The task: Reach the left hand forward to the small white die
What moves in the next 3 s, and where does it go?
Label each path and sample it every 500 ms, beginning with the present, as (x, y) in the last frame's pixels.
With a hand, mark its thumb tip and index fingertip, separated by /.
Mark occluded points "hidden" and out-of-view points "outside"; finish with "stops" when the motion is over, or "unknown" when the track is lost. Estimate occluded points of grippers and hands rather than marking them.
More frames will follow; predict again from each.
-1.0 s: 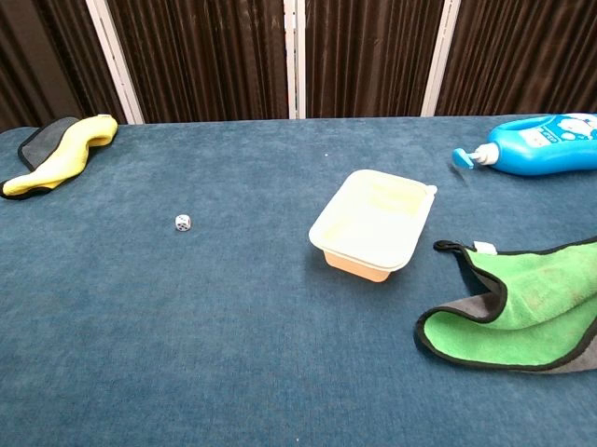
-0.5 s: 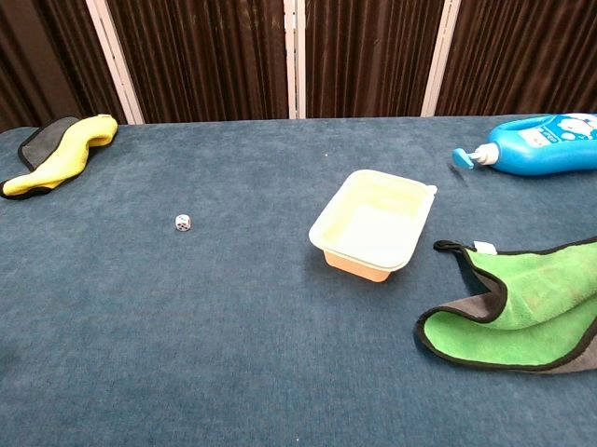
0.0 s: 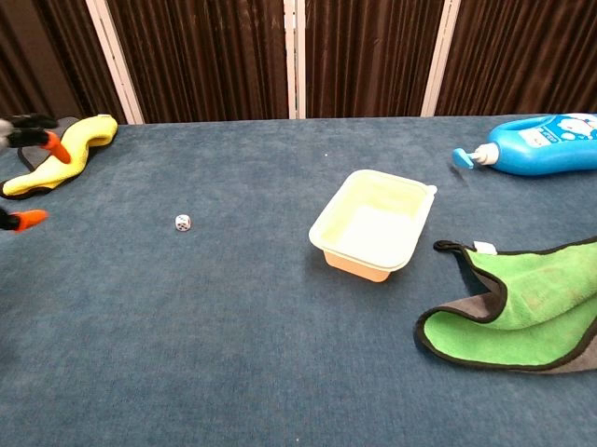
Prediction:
small white die: (183, 223) (183, 223) (183, 223) (183, 223) (187, 211) (197, 181) (199, 195)
left robot hand: (46, 214)/(68, 160) (137, 217)/(147, 188) (170, 224)/(179, 202) (179, 228)/(187, 209) (182, 215)/(190, 198) (188, 181)/(202, 158) (161, 173)/(182, 122)

